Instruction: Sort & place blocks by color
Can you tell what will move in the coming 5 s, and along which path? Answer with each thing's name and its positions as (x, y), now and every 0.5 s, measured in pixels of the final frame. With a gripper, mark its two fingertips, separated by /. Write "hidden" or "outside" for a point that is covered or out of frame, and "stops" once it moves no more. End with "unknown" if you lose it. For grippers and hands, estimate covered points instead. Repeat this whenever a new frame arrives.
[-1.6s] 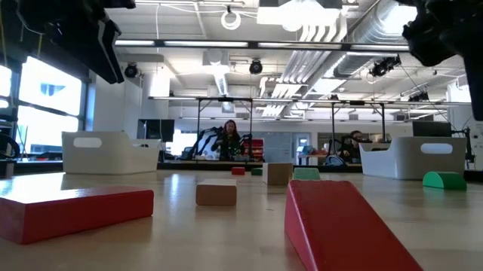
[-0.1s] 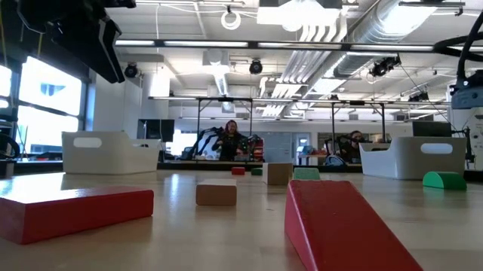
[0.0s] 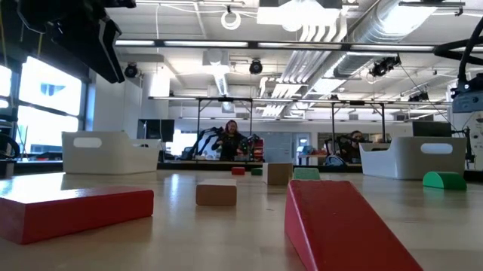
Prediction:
green half-round block: hidden hidden hidden (415, 86) (359, 42) (301, 7) hidden hidden hidden hidden hidden
robot's left gripper: (125, 81)/(120, 82) (127, 80)/(122, 81) (134, 77)/(129, 77) (182, 44)/(177, 39) outside outside outside outside outside outside outside
robot's right gripper: outside outside (471, 131)/(481, 134) (410, 81)/(417, 87) (353, 24)/(358, 35) outside/(300, 3) outside outside outside outside outside

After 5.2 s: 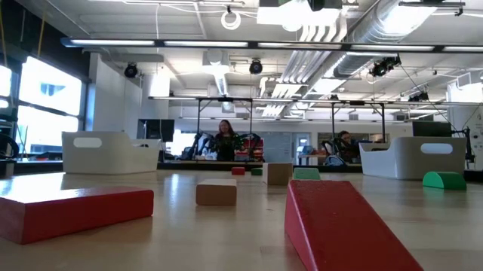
green half-round block: hidden hidden hidden (199, 48) (169, 77) (139, 105) (120, 125) (115, 129) (114, 132) hidden hidden
robot's left gripper: outside outside (232, 5)/(234, 9) (200, 43)/(201, 48) (164, 81)/(165, 85) (136, 103)/(138, 107) (123, 118)/(125, 123) (119, 124)/(120, 129) (116, 126)/(119, 133) (124, 118)/(127, 125) (147, 97)/(150, 101)
robot's right gripper: outside outside outside outside/(270, 13) outside/(274, 19) outside/(274, 20) outside/(274, 21) outside/(274, 21) (275, 14)/(285, 37) (274, 16)/(285, 37) (261, 6)/(270, 28)

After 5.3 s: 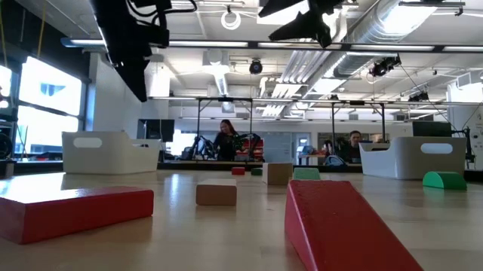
plain wooden rectangular block: (277, 174) (277, 174) (277, 174) (277, 174) (277, 174) (272, 166) (266, 158) (261, 150) (242, 113) (211, 87) (211, 81)
robot's left gripper: (143, 98)/(146, 100) (143, 98)/(144, 99) (143, 98)/(145, 99) (145, 97)/(147, 99) (146, 97)/(147, 99) (146, 97)/(147, 99) (146, 97)/(147, 99) (146, 98)/(147, 99) (142, 100)/(147, 99) (161, 91)/(170, 78) (191, 68)/(200, 49)
robot's right gripper: (259, 18)/(268, 38) (250, 39)/(262, 55) (257, 96)/(276, 106) (260, 132)/(282, 138) (261, 155)/(285, 158) (262, 175)/(282, 176) (264, 174)/(266, 174) (253, 149)/(255, 150) (235, 112)/(237, 113) (205, 86)/(206, 87) (207, 83)/(208, 83)

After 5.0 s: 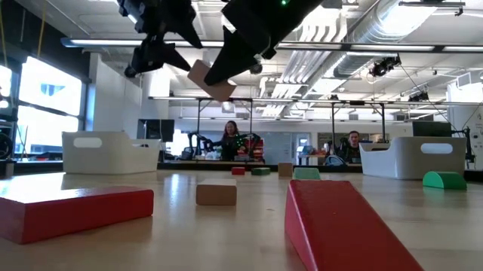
plain wooden rectangular block: (211, 81) (208, 72) (205, 64) (205, 64) (199, 65) (189, 68) hidden hidden hidden hidden hidden
robot's left gripper: (191, 68)/(200, 49) (196, 65)/(205, 45) (196, 65)/(205, 45) (198, 61)/(203, 50) (196, 58)/(199, 47) (168, 66)/(170, 57) (94, 65)/(92, 54) outside outside outside outside
robot's right gripper: (207, 83)/(208, 83) (205, 75)/(206, 75) (200, 65)/(201, 65) (200, 65)/(201, 65) (195, 61)/(201, 61) (187, 46)/(202, 50) (198, 51)/(213, 56) (215, 73)/(230, 78) (221, 86)/(236, 89) (219, 96)/(234, 100) (219, 101)/(233, 106)

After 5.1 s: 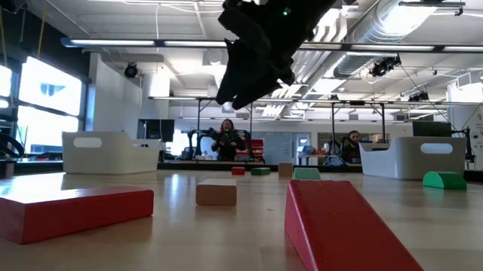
red wedge block: (343, 232) (343, 232) (343, 232) (343, 232) (343, 232) (343, 232) (343, 232) (343, 232) (342, 232) (316, 230) (282, 207)
robot's left gripper: outside outside (47, 58)/(37, 42) (81, 60)/(82, 46) (83, 63)/(86, 50) (82, 63)/(87, 49) (85, 61)/(90, 47) (88, 59)/(93, 44) (88, 59)/(93, 44) (88, 59)/(93, 44) (94, 58)/(99, 44)
robot's right gripper: (219, 103)/(233, 108) (220, 110)/(234, 115) (225, 88)/(231, 102) (288, 59)/(250, 75) (347, 5)/(268, 8) outside (407, 116)/(283, 95) (406, 225)/(284, 191) (370, 240)/(278, 211) (348, 237)/(294, 221) (288, 198)/(258, 188)

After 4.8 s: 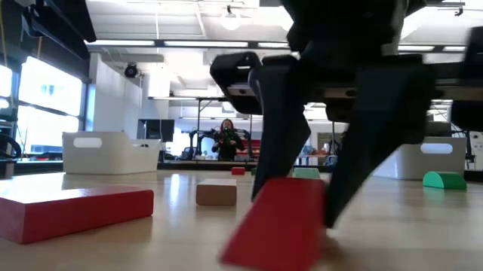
red wedge block: (280, 225) (285, 180) (289, 134) (308, 106) (341, 104) (353, 100) (374, 105) (396, 110) (406, 117) (401, 127) hidden
robot's left gripper: (91, 59)/(97, 44) (102, 56)/(105, 44) (115, 51)/(117, 43) (124, 44)/(128, 39) (134, 52)/(139, 51) (134, 57)/(140, 57) (134, 58)/(139, 58) (135, 58)/(140, 57) (136, 57)/(142, 56) (132, 61)/(136, 59) (132, 62)/(136, 59)
robot's right gripper: (314, 220)/(272, 207) (275, 164)/(259, 159) (287, 125)/(284, 122) (316, 108)/(318, 103) (354, 102)/(357, 95) (353, 97)/(358, 91) (355, 96)/(361, 91) (403, 111)/(409, 104) (415, 118)/(424, 114) (398, 127)/(408, 125) (396, 128)/(411, 125)

